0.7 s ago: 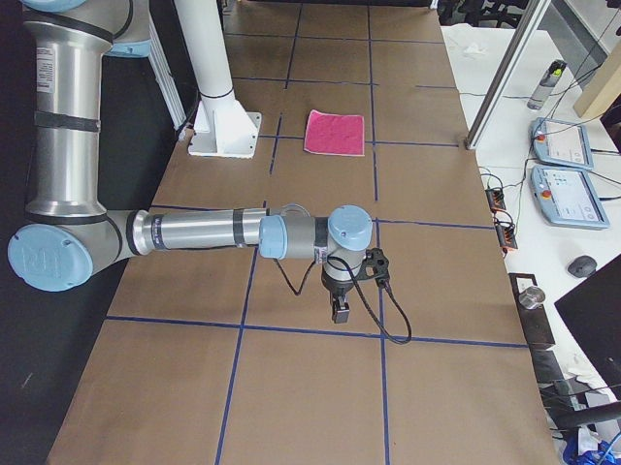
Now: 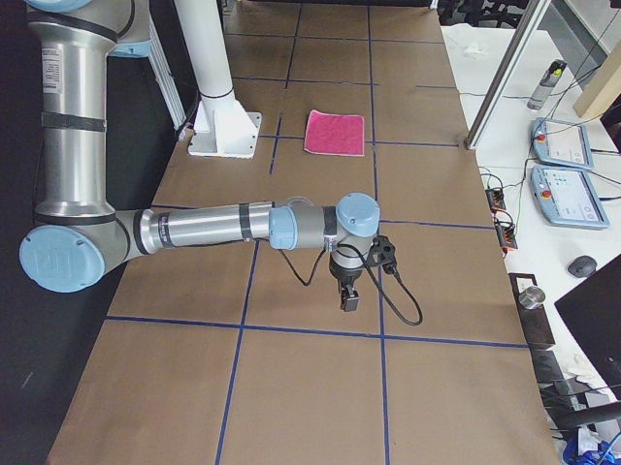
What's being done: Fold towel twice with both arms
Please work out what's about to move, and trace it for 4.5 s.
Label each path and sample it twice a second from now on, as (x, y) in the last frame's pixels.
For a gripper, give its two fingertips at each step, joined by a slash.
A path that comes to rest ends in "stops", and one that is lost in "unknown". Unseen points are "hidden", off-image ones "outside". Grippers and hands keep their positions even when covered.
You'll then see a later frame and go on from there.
right gripper: (345, 311)/(354, 310) (352, 271)/(360, 270) (358, 230)/(366, 229) (365, 190)/(372, 189) (343, 157)/(346, 157) (329, 154)/(333, 154) (316, 152)/(320, 152) (311, 152)/(315, 152) stops
left gripper: outside outside outside (356, 34)/(353, 34) (343, 64)/(340, 64) (334, 81)/(331, 81) (326, 97)/(322, 97) (322, 104)/(318, 104) stops

